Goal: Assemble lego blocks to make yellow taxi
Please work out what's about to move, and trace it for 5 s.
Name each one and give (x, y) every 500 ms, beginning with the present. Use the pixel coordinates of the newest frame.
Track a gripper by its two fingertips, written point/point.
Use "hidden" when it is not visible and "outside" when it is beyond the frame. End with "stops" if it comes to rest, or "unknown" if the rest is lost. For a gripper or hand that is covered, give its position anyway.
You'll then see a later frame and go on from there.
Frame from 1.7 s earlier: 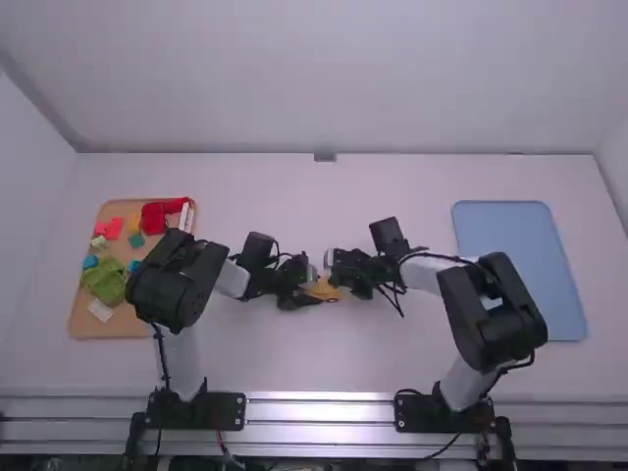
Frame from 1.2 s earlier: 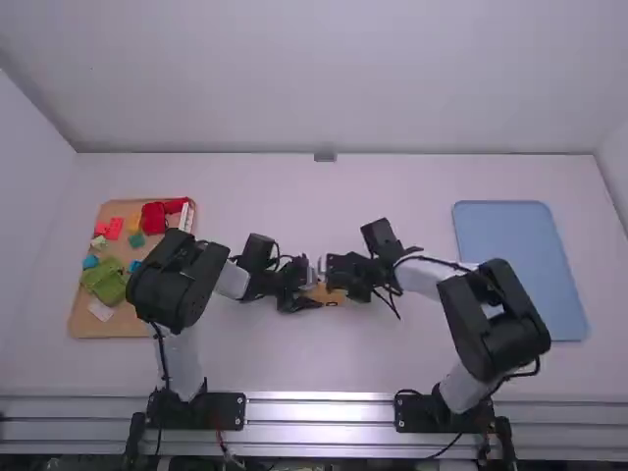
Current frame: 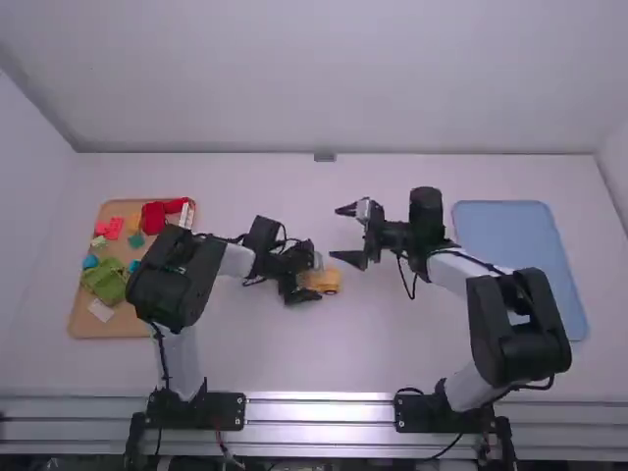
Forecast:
robot's left gripper: (319, 262)/(321, 297) (300, 222)/(314, 258) (227, 205)/(268, 225) (135, 240)/(180, 225) (75, 270)/(117, 235) (71, 224)/(111, 197) (83, 214)/(126, 198) (100, 194)/(142, 184) (107, 205)/(142, 202) (117, 219)/(139, 219) (123, 224)/(140, 224)
robot's right gripper: (330, 251)/(336, 211) (343, 225)/(350, 183) (314, 208)/(320, 170) (284, 220)/(281, 172) (279, 218)/(277, 169) (279, 209)/(281, 162) (279, 193)/(289, 151) (282, 190)/(293, 149) (282, 191)/(294, 152) (283, 185)/(298, 147) (283, 185)/(298, 147)

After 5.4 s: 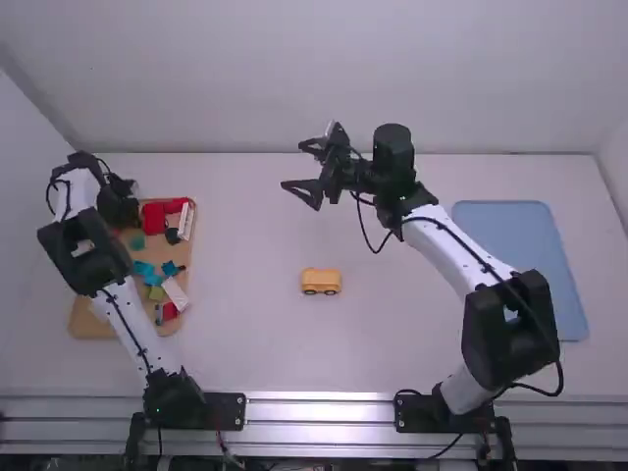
small yellow lego brick: hidden (129, 194) (208, 243) (289, 267) (281, 282) (279, 283) (278, 284) (277, 283) (278, 283) (281, 286) (297, 272)
robot's left gripper: (128, 226)/(139, 225) (124, 207)/(134, 206) (197, 249)/(207, 254) (277, 262)/(280, 273) (274, 278)/(274, 289) (277, 257)/(275, 292) (280, 267)/(282, 303) (274, 272)/(274, 298) (276, 279)/(276, 288) (276, 287)/(276, 297) (297, 267)/(296, 278)
robot's right gripper: (283, 182)/(300, 145) (287, 181)/(305, 145) (295, 183)/(309, 147) (338, 208)/(345, 178) (348, 231)/(352, 194) (351, 243)/(353, 203) (359, 252)/(362, 212) (357, 267)/(360, 228) (344, 272)/(345, 232) (346, 286)/(351, 246) (330, 301)/(336, 265)

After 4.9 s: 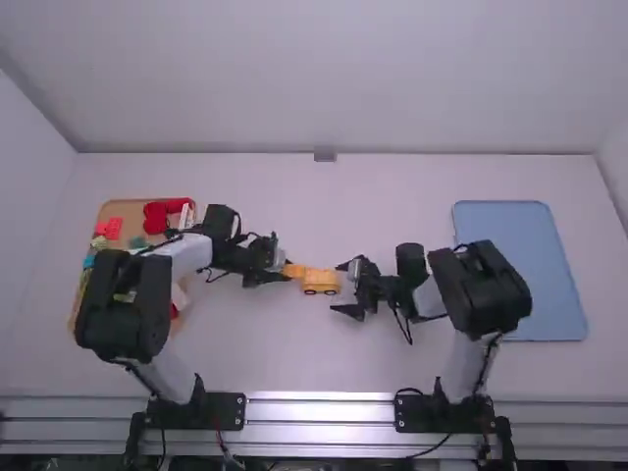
yellow lego car base with wheels: (321, 281) (321, 281) (320, 281) (320, 281) (321, 281) (325, 282) (324, 281) (323, 279) (359, 266) (450, 239) hidden
small yellow lego brick: (293, 271) (310, 276) (312, 274) (316, 274) (319, 274) (325, 276) (324, 275) (322, 273) (358, 260) (451, 234) hidden
robot's left gripper: (292, 266)/(291, 277) (309, 271)/(308, 282) (311, 267)/(310, 278) (318, 267)/(317, 277) (320, 271)/(320, 281) (324, 275)/(325, 285) (326, 272)/(326, 282) (314, 265)/(316, 282) (264, 220)/(281, 248) (219, 239)/(252, 239) (217, 238)/(251, 233)
robot's right gripper: (331, 305)/(337, 267) (325, 299)/(327, 265) (320, 296)/(325, 267) (318, 290)/(321, 270) (319, 289)/(321, 270) (322, 289)/(325, 270) (323, 289)/(325, 269) (322, 287)/(325, 268) (322, 278)/(327, 259) (424, 230)/(443, 221) (498, 264)/(523, 274)

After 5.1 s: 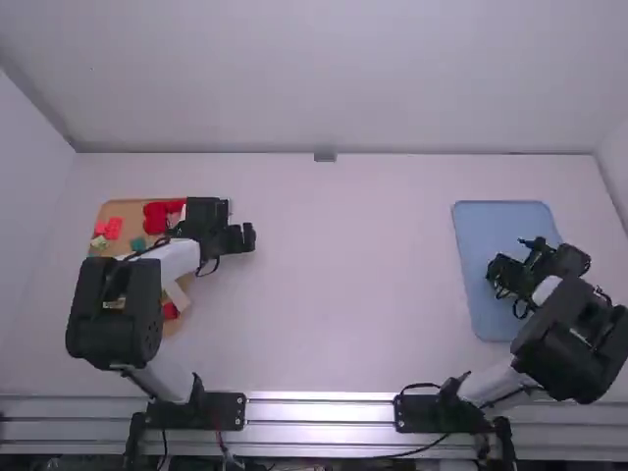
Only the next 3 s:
robot's left gripper: (220, 238)/(254, 234) (237, 228)/(276, 233) (231, 209)/(270, 216) (197, 220)/(226, 222) (200, 263)/(213, 264) (209, 281)/(209, 281) (203, 271)/(203, 271)
robot's right gripper: (493, 264)/(528, 280) (469, 232)/(512, 239) (422, 204)/(464, 199) (439, 206)/(471, 207) (445, 242)/(460, 242) (445, 275)/(445, 275) (447, 274)/(447, 274)

